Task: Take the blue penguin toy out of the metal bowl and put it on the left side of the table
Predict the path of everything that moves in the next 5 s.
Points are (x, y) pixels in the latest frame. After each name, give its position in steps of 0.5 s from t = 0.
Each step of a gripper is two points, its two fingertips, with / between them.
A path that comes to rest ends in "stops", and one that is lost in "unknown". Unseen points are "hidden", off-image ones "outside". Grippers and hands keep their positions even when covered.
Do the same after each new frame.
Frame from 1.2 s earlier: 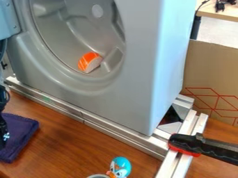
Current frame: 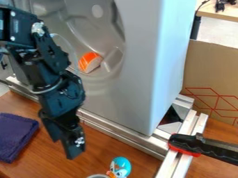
blue penguin toy: (119, 172) hidden (119, 172) (119, 172) (120, 173) (120, 173) (99, 157) (69, 136) (59, 135) (48, 134) (42, 134)
black robot gripper: (55, 141)/(71, 158) (88, 159)/(106, 175) (99, 158)/(118, 177) (104, 159)/(123, 177) (109, 165)/(127, 177) (108, 166)/(124, 177) (86, 152)/(100, 166) (55, 132)/(70, 143) (45, 132)/(60, 143) (35, 133)/(51, 143) (29, 133)/(46, 143)

